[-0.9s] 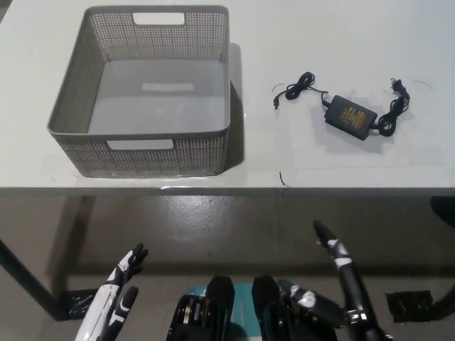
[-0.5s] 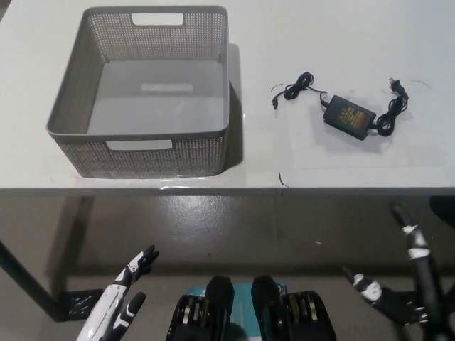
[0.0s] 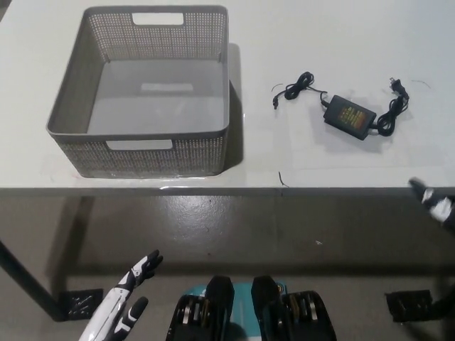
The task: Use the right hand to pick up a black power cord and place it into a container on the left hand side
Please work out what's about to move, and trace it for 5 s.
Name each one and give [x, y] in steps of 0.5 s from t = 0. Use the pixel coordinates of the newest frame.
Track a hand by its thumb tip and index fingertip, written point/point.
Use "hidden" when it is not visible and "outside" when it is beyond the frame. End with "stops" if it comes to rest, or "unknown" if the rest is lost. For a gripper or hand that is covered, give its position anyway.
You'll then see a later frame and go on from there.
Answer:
black power cord with adapter: [348, 114] [348, 114] [348, 114] [348, 114] [348, 115] [346, 115] [346, 116] [349, 109] [355, 98] [358, 22] hidden
left robot hand: [144, 298]/[157, 251] [151, 315]/[166, 271] [156, 324]/[171, 281] [158, 327]/[173, 285] [159, 329]/[174, 287] [159, 330]/[174, 288] [157, 328]/[173, 286] [153, 325]/[169, 282] [149, 321]/[165, 278] [149, 321]/[164, 278] [151, 329]/[166, 286]
right robot hand: [411, 180]/[454, 124] [424, 92]/[454, 41] [366, 101]/[392, 47] [331, 124]/[352, 75] [322, 139]/[343, 97] [321, 141]/[343, 101] [327, 139]/[345, 102] [340, 128]/[352, 95] [347, 114]/[358, 82] [365, 29]/[376, 16] outside

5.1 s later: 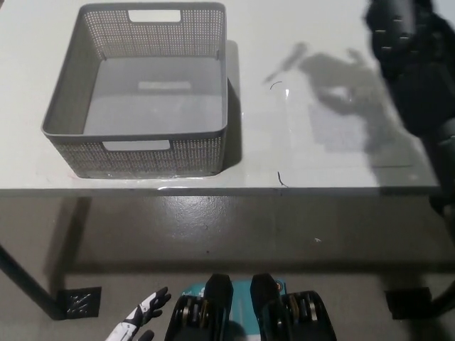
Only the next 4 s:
black power cord with adapter: hidden [98, 6] [131, 25] [142, 108] [143, 128] stops
left robot hand: [151, 331]/[166, 288] [159, 338]/[174, 295] [163, 337]/[180, 295] [170, 340]/[186, 296] [178, 340]/[194, 301] [185, 340]/[199, 305] [178, 340]/[193, 303] [159, 338]/[175, 296] [154, 330]/[171, 288]
right robot hand: outside [136, 1]/[148, 0] [135, 38]/[151, 3] [142, 102]/[162, 49] [156, 90]/[177, 33] [194, 17]/[232, 5] [247, 37]/[310, 14] [340, 202]/[370, 95] [338, 278]/[363, 199]

